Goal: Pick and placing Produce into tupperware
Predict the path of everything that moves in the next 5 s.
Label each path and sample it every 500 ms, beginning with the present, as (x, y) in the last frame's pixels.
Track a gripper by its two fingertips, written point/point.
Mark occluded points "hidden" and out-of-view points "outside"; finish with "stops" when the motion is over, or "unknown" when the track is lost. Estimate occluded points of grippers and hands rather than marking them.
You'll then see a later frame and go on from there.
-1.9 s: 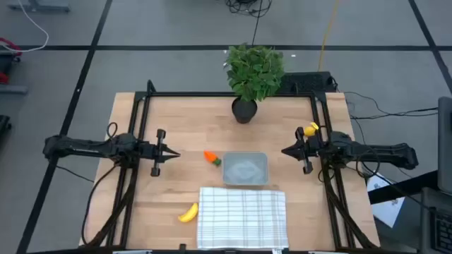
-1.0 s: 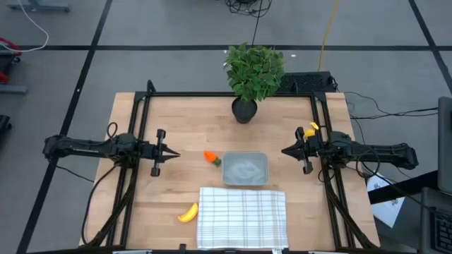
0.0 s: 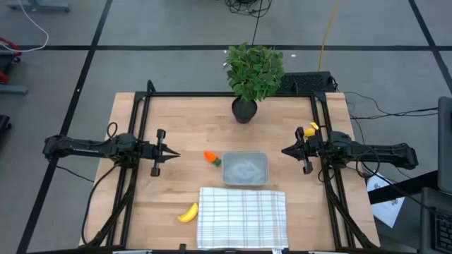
robot's left gripper: (180, 155)/(180, 156) (180, 155)/(180, 156) (180, 155)/(180, 156) (180, 155)/(180, 156) (179, 152)/(178, 154) (179, 146)/(179, 147) (179, 146)/(179, 146) (181, 136)/(181, 136) (192, 129)/(192, 129) (199, 117)/(199, 117) (208, 116)/(208, 116)

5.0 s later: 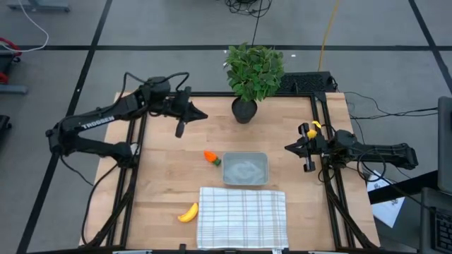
robot's left gripper: (208, 116)/(208, 116) (210, 118)/(210, 118) (205, 123)/(205, 123) (207, 130)/(207, 130) (213, 133)/(213, 133) (213, 129)/(211, 131) (215, 129)/(210, 137) (217, 128)/(209, 139) (217, 128)/(209, 139) (219, 138)/(210, 149) (219, 150)/(209, 159)

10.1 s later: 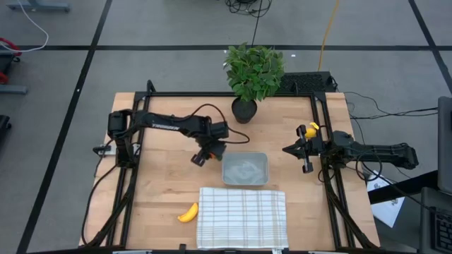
orange toy carrot: (213, 155) (215, 150) (217, 145) (220, 144) (230, 149) (241, 152) (247, 159) (249, 169) (249, 171) hidden hidden
robot's left gripper: (216, 152)/(211, 157) (216, 145)/(212, 151) (218, 140)/(213, 146) (220, 137)/(216, 144) (230, 146)/(226, 153) (241, 146)/(238, 154) (247, 157)/(242, 164) (250, 165)/(245, 171) (250, 167)/(246, 174) (246, 163)/(245, 170) (245, 166)/(243, 173)

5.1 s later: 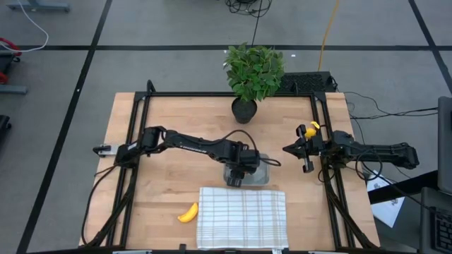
robot's left gripper: (245, 166)/(243, 173) (244, 165)/(242, 172) (244, 165)/(242, 172) (243, 166)/(241, 173) (242, 165)/(240, 173) (243, 163)/(240, 174) (243, 157)/(239, 166) (240, 149)/(240, 149) (239, 143)/(239, 143) (229, 138)/(229, 138) (229, 137)/(228, 137)
robot's right gripper: (283, 148)/(283, 148) (283, 148)/(283, 148) (283, 148)/(283, 148) (283, 148)/(283, 148) (283, 148)/(283, 148) (283, 148)/(283, 148) (283, 149)/(283, 149) (282, 149)/(282, 149) (281, 160)/(281, 160) (281, 171)/(281, 171) (279, 170)/(279, 170)

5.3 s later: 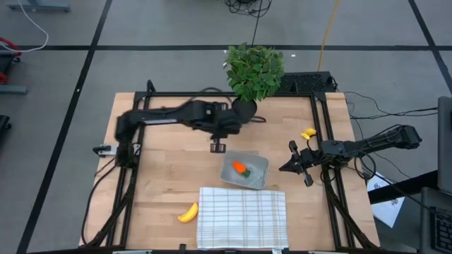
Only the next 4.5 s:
robot's left gripper: (226, 130)/(226, 130) (212, 138)/(212, 139) (213, 156)/(213, 156) (219, 163)/(219, 163) (223, 165)/(223, 166) (223, 170)/(223, 171) (223, 168)/(224, 169) (223, 168)/(223, 168) (220, 165)/(220, 165) (213, 153)/(213, 154)
robot's right gripper: (280, 169)/(279, 169) (279, 169)/(279, 169) (277, 172)/(277, 172) (275, 171)/(275, 171) (272, 169)/(272, 169) (269, 164)/(269, 164) (268, 160)/(268, 160) (268, 161)/(268, 161) (270, 160)/(270, 160) (273, 159)/(273, 159)

